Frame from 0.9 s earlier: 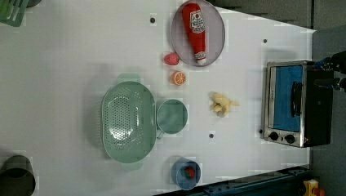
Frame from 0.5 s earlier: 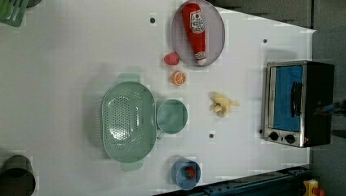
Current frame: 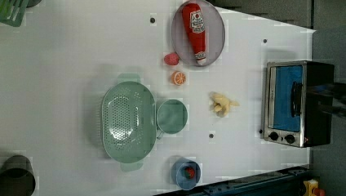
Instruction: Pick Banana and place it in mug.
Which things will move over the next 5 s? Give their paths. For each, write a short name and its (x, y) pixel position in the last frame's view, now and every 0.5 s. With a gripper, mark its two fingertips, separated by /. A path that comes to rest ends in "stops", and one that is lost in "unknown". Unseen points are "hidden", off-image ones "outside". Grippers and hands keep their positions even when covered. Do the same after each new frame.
yellow peeled toy banana: (222, 104) (222, 104) (222, 104) (221, 106) (223, 108) (258, 107) (256, 110) (224, 116) (193, 121) (186, 118) (173, 116)
black robot gripper: (307, 90)/(319, 108) (264, 104)/(268, 114) (233, 106)/(235, 113) (224, 103)/(225, 111) (224, 106)/(226, 110) (259, 106)/(261, 110) (257, 108)/(258, 113) (226, 113)/(226, 118) (195, 117)/(195, 123) (188, 115)/(188, 120) (177, 112)/(182, 116)

